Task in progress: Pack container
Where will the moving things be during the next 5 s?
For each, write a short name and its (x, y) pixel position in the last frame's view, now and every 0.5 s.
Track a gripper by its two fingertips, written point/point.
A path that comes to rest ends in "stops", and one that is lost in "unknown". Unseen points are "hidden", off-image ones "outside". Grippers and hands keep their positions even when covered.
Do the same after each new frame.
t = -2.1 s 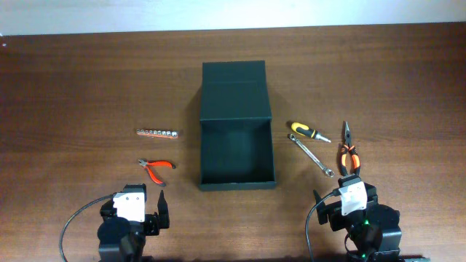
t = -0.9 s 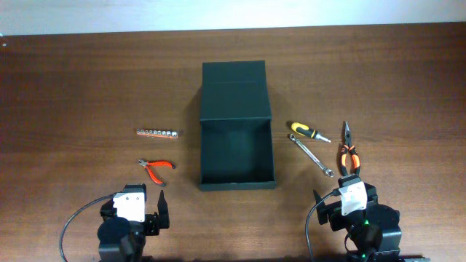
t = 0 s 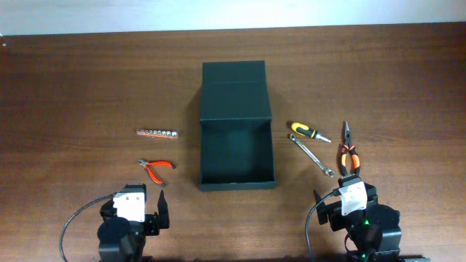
robot's right gripper: (316, 193)/(350, 180) (316, 193)/(350, 180) (318, 183)/(354, 170) (326, 137)/(365, 124) (347, 117)/(385, 125) (375, 128)/(414, 141) (355, 154)/(389, 161) (350, 159)/(382, 166) (348, 160)/(379, 167) (350, 160)/(375, 166) (354, 163)/(365, 166)

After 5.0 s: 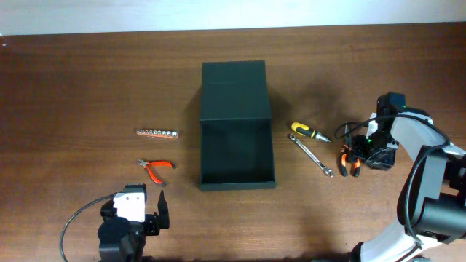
orange and black needle-nose pliers: (349, 152) (353, 144) (341, 119) (262, 122) (232, 139) (232, 147) (234, 152) (236, 154) stops
robot's right gripper: (352, 162)/(367, 166) (361, 162)/(362, 163) (345, 127)/(345, 127) (261, 134)/(261, 134) (248, 141)/(248, 140) (248, 151)/(249, 150) (250, 160)/(250, 160) (244, 166)/(256, 153) (238, 135)/(264, 111) (304, 106)/(338, 93) (300, 120)/(328, 105)

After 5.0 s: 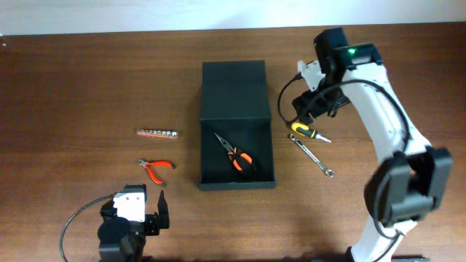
yellow and black screwdriver: (309, 132) (309, 132) (309, 132) (308, 133) (307, 134) (303, 132) (296, 126) (288, 119) (275, 128) (257, 147) (242, 162)
robot's right gripper: (300, 120)/(328, 105) (296, 132)/(321, 118) (293, 140)/(318, 127) (295, 139)/(313, 130) (293, 137)/(306, 131) (295, 134)/(301, 131) (295, 128)/(301, 126) (292, 120)/(298, 118) (243, 131)/(248, 125) (233, 157)/(237, 151) (236, 166)/(240, 161)

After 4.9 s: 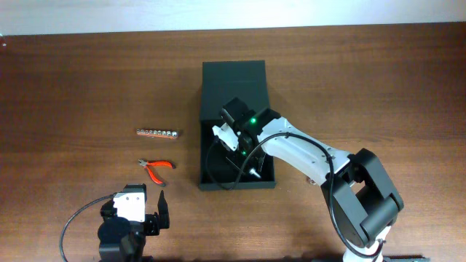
silver wrench: (304, 156) (304, 156) (304, 156) (304, 156) (304, 156) (304, 156) (304, 156) (304, 156) (304, 156) (303, 151) (301, 124)
robot's right gripper: (236, 167)/(241, 162) (233, 168)/(242, 158) (220, 148)/(242, 128) (288, 126)/(324, 117) (299, 135)/(335, 133) (293, 147)/(324, 146) (289, 148)/(315, 143) (290, 149)/(311, 145) (298, 149)/(303, 148) (299, 142)/(300, 142) (295, 113)/(295, 113)

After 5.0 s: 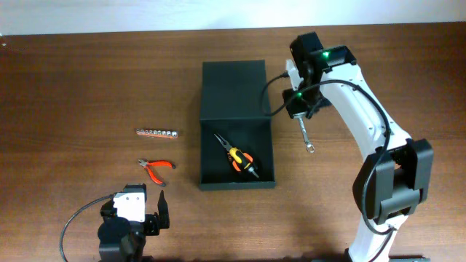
silver wrench: (301, 124) (258, 134) (250, 142) (253, 152) stops
robot's left gripper: (123, 195)/(162, 193) (123, 195)/(162, 193) (123, 195)/(162, 193) (123, 195)/(162, 193) (123, 195)/(162, 193) (123, 195)/(162, 193) (123, 195)/(162, 193) (123, 195)/(162, 193) (123, 195)/(162, 193) (125, 199)/(163, 198) (124, 143)/(165, 147)
robot's right gripper: (295, 113)/(295, 113) (242, 126)/(242, 126) (239, 135)/(239, 135) (241, 149)/(246, 144) (235, 154)/(255, 135) (266, 135)/(302, 106) (314, 189)/(353, 166) (326, 204)/(365, 183) stops

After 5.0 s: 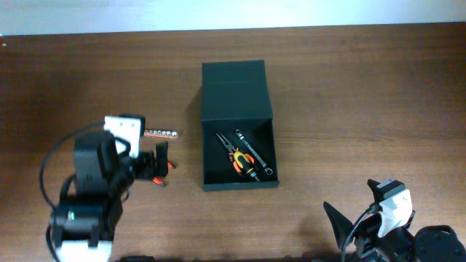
socket set on orange rail: (157, 133) (157, 133) (157, 133) (157, 133) (157, 133) (157, 132) (157, 129) (160, 125) (170, 104) hidden hidden
robot's left gripper: (124, 143)/(165, 147) (128, 118)/(160, 100) (146, 134)/(162, 104) (153, 136)/(166, 106) (162, 143)/(173, 116) (164, 145)/(173, 120) (170, 133)/(170, 132) (170, 133)/(171, 130) (183, 106)/(184, 103) (246, 129)/(248, 126) (251, 153)/(253, 150)

